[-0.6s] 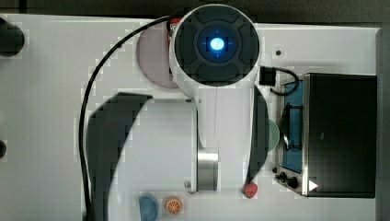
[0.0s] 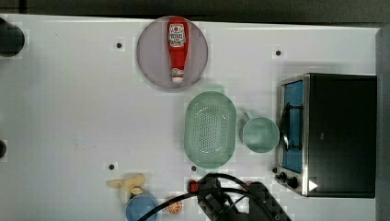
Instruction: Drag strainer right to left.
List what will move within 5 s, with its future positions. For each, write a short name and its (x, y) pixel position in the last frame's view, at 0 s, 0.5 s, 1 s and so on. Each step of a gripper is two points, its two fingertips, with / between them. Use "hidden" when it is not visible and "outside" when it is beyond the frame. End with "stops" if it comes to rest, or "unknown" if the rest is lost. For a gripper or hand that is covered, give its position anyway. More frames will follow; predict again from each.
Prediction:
green oval strainer: (210, 129) (210, 129) (210, 129) (210, 129) (201, 129) (188, 129) (174, 129) (151, 131) (133, 129) (119, 124) (101, 124)
gripper: outside/(212, 184) (226, 153)/(206, 122) (217, 150)/(208, 123) (205, 137)/(200, 112) (192, 145)/(188, 121) (181, 142)/(178, 118) (161, 145)/(160, 120) (131, 149)/(130, 125) (118, 140)/(119, 116) (103, 138)/(105, 113) (84, 139)/(85, 114)

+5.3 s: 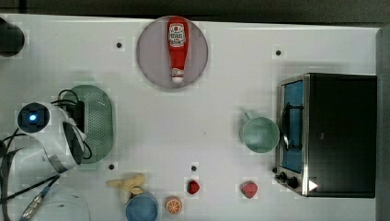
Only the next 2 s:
green oval strainer: (88, 124) (79, 124) stops
gripper: (72, 140)/(72, 116) (63, 140)/(63, 115) (83, 146)/(80, 122) (122, 109)/(108, 79) (269, 111)/(249, 70)

